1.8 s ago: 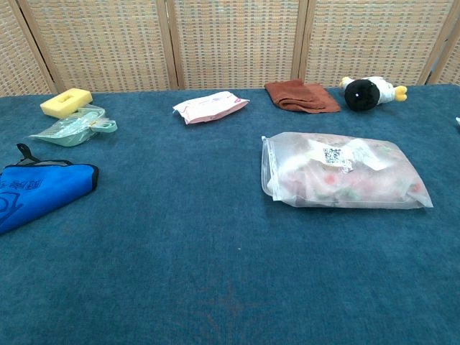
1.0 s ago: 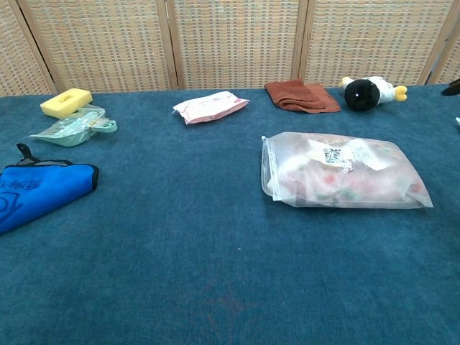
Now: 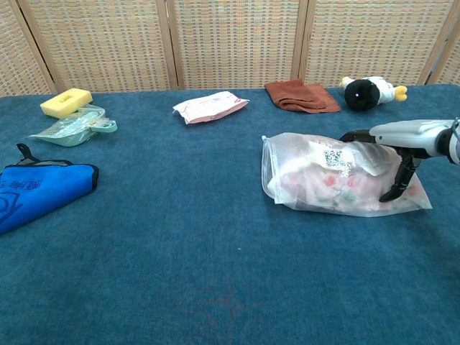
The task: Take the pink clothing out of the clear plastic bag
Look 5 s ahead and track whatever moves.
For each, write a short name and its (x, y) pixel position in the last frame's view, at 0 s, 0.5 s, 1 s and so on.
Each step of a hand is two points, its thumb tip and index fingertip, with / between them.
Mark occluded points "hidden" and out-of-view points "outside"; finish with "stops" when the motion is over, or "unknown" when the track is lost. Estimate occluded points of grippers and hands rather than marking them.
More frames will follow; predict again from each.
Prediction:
clear plastic bag: (343, 175) (332, 174) (304, 163) (249, 142) (221, 139) (211, 140) (201, 130) (195, 124) (195, 127) (191, 149) (198, 152)
pink floral clothing: (345, 174) (334, 174) (305, 165) (250, 144) (222, 142) (213, 142) (203, 133) (197, 127) (197, 129) (192, 153) (200, 157)
left robot hand: outside outside outside (25, 129)/(46, 52) (108, 134)/(137, 86) (118, 139)/(142, 97) (136, 132)/(156, 97) (149, 121)/(163, 97) (151, 112)/(160, 98) (146, 114)/(156, 103) (156, 106)/(164, 96)
right robot hand: (380, 200)/(339, 143) (360, 188)/(334, 146) (328, 171)/(312, 139) (278, 151)/(264, 116) (251, 150)/(240, 116) (243, 152)/(232, 117) (235, 146)/(227, 111) (231, 142)/(225, 108) (232, 147)/(228, 112) (252, 174)/(231, 121) (334, 174)/(303, 110)

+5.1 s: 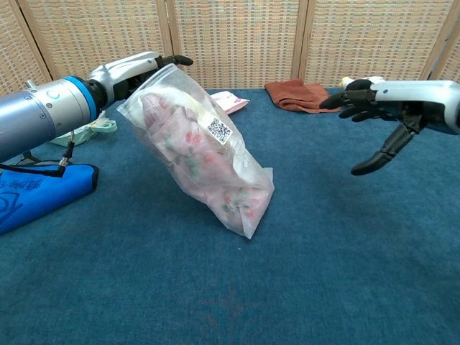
clear plastic bag: (201, 151) (208, 147) (213, 144) (213, 144) (213, 142) (213, 140) (215, 141) (218, 142) (220, 141) (219, 139) (224, 136)
pink floral clothing: (202, 155) (210, 150) (214, 147) (214, 146) (214, 144) (214, 141) (215, 142) (218, 143) (220, 141) (218, 138) (218, 130)
left robot hand: (158, 103)/(167, 93) (167, 98)/(175, 89) (174, 92)/(181, 84) (174, 91)/(181, 82) (175, 88)/(183, 80) (175, 85)/(183, 77) (177, 85)/(184, 77) (178, 87)/(186, 79) (178, 86)/(186, 78) (176, 84)/(184, 76) (168, 76)/(176, 68)
right robot hand: (352, 172)/(321, 106) (408, 219)/(348, 172) (382, 238)/(311, 226) (330, 230)/(272, 238) (301, 219)/(255, 232) (272, 211)/(239, 222) (256, 216)/(229, 227) (253, 214)/(235, 222) (255, 214)/(243, 220) (255, 214)/(246, 220) (270, 208)/(263, 213)

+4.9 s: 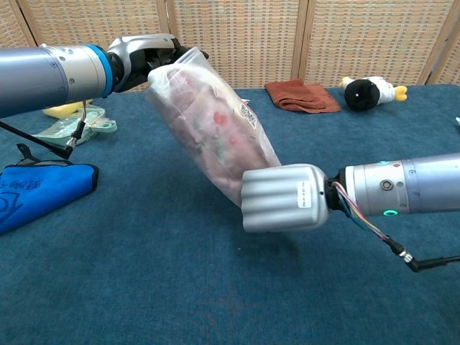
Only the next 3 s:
clear plastic bag: (221, 137) (237, 135) (295, 142) (322, 135) (325, 133) (306, 141) (306, 149)
pink floral clothing: (219, 134) (213, 116) (147, 102) (80, 126) (40, 152) (40, 169) (40, 170)
left robot hand: (174, 80)/(182, 72) (142, 61)/(151, 53) (75, 44)/(85, 35) outside outside outside outside
right robot hand: (260, 213)/(253, 218) (310, 190)/(303, 195) (374, 167)/(366, 172) (398, 155)/(388, 160) (427, 129)/(396, 130) (449, 101)/(387, 95) outside

